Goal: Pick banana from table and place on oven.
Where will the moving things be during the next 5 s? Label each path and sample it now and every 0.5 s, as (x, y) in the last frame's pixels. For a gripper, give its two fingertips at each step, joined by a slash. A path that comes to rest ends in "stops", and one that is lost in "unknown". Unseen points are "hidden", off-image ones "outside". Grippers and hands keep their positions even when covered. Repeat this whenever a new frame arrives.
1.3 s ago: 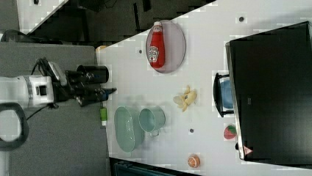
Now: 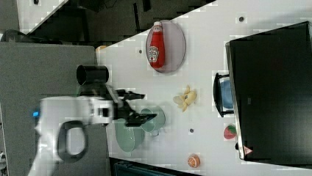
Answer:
yellow plush peeled banana: (186, 98) (186, 98) (186, 98) (185, 98) (184, 99) (151, 96) (118, 94) (172, 96) (254, 100) (270, 109) (272, 113)
black two-finger gripper: (145, 96)/(156, 115) (159, 98)/(170, 115) (172, 100)/(183, 115) (179, 102)/(187, 112) (181, 103)/(185, 107) (145, 102)/(150, 106) (109, 100)/(114, 104) (163, 102)/(166, 107) (244, 105)/(246, 111) (260, 111)/(263, 116) (223, 107)/(228, 115)

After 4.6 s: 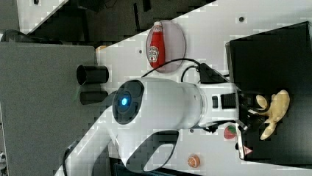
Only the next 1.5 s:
yellow plush peeled banana: (274, 112) (272, 113) (269, 115) (267, 117)
black two-finger gripper: (265, 112)/(268, 117) (207, 104)/(212, 115) (150, 97)/(157, 112) (92, 89)/(102, 110)

